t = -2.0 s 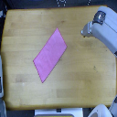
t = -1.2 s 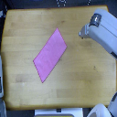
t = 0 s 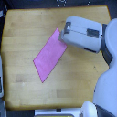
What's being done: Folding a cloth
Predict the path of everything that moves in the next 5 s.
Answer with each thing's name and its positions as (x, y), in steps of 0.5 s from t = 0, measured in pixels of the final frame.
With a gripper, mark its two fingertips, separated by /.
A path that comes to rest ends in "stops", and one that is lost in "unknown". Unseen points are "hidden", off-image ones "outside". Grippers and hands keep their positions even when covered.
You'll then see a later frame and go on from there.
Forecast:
pink cloth: (50, 55) (50, 55) (50, 55) (50, 55) (51, 54) (51, 53) (52, 52) (53, 51) (53, 52) (50, 55) (48, 56)
robot gripper: (61, 41)/(72, 41) (56, 37)/(67, 38) (57, 38)/(67, 38) (58, 38)/(65, 38) (59, 37)/(63, 37) (60, 38)/(62, 37) (61, 36)/(62, 36) (62, 35)/(63, 35) (59, 40)/(61, 40) (51, 48)/(52, 48) (44, 50)/(46, 50)

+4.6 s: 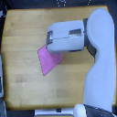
pink cloth: (50, 56) (47, 57) (45, 57) (45, 57) (44, 57) (43, 57) (43, 57) stops
robot gripper: (49, 50)/(50, 50) (43, 50)/(45, 50) (39, 51)/(41, 51) (38, 50)/(41, 50) (36, 48)/(43, 49) (35, 46)/(45, 47) (35, 43)/(46, 44) (36, 36)/(49, 36) (42, 25)/(54, 26) (52, 17)/(65, 18) (63, 11)/(76, 12)

